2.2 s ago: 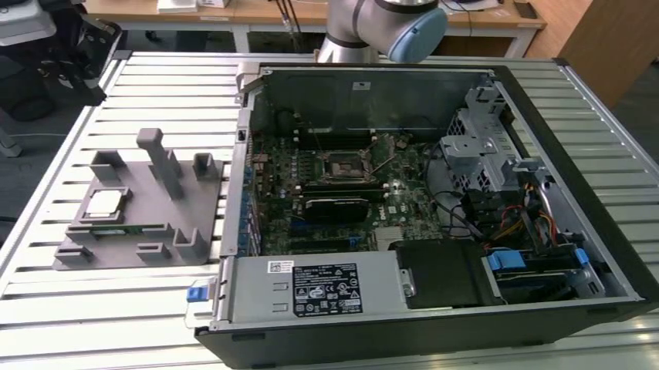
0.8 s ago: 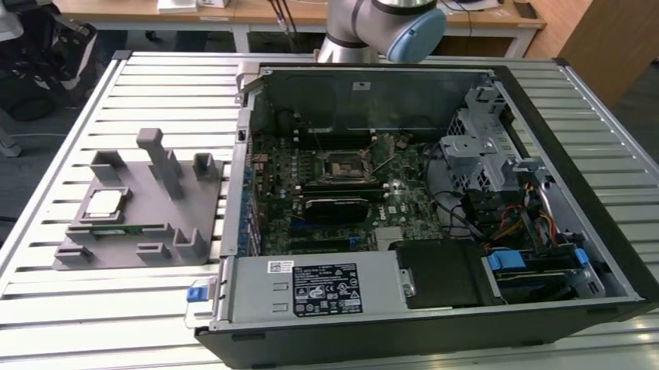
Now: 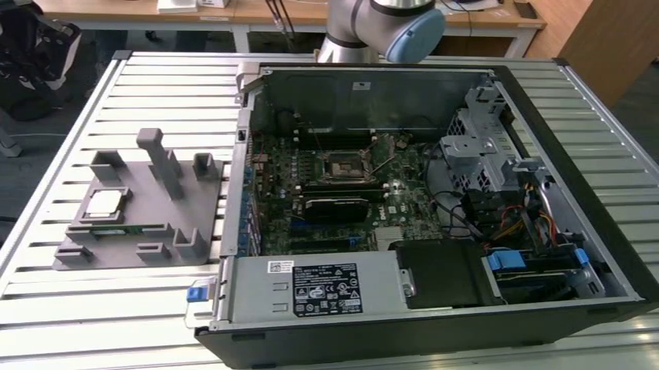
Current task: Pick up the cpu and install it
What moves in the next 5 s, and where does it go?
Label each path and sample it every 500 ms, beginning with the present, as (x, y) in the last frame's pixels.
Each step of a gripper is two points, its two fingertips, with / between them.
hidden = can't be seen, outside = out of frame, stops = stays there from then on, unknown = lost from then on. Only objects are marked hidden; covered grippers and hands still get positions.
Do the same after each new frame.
gripper: (68, 109)/(68, 109) (59, 109)/(59, 109) (50, 110)/(49, 110) (43, 110)/(43, 110) (42, 111)/(42, 111) (44, 114)/(44, 114) (48, 118)/(47, 118) (49, 121)/(49, 121) (51, 124)/(51, 124) stops

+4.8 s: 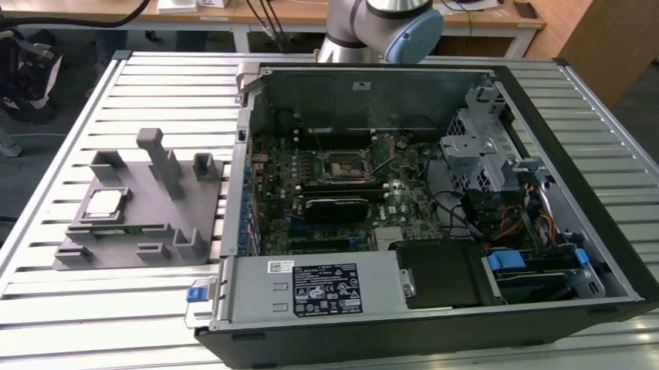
gripper: (53, 126)/(53, 126) (55, 128)/(54, 128) (56, 131)/(56, 131) (58, 132)/(57, 132) (59, 134)/(59, 134) (60, 135)/(59, 135) (60, 136)/(60, 136) (61, 137)/(61, 137) (62, 138)/(62, 138) stops

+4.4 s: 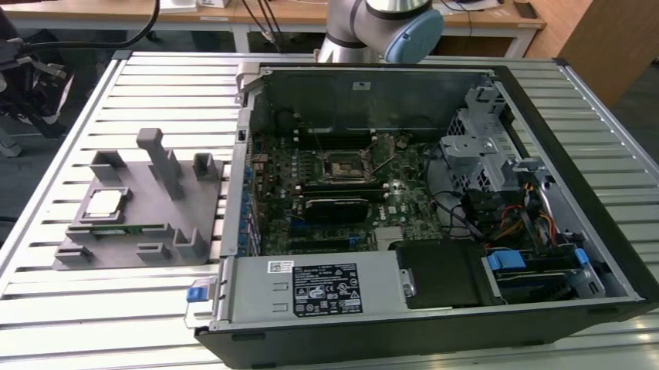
gripper: (63, 140)/(63, 140) (65, 142)/(65, 142) (67, 144)/(66, 144) (68, 145)/(68, 145) (70, 148)/(69, 148) (71, 149)/(70, 149) (72, 150)/(71, 150) (72, 151)/(72, 151) (73, 153)/(73, 153) (82, 156)/(67, 157) (89, 160)/(61, 160)

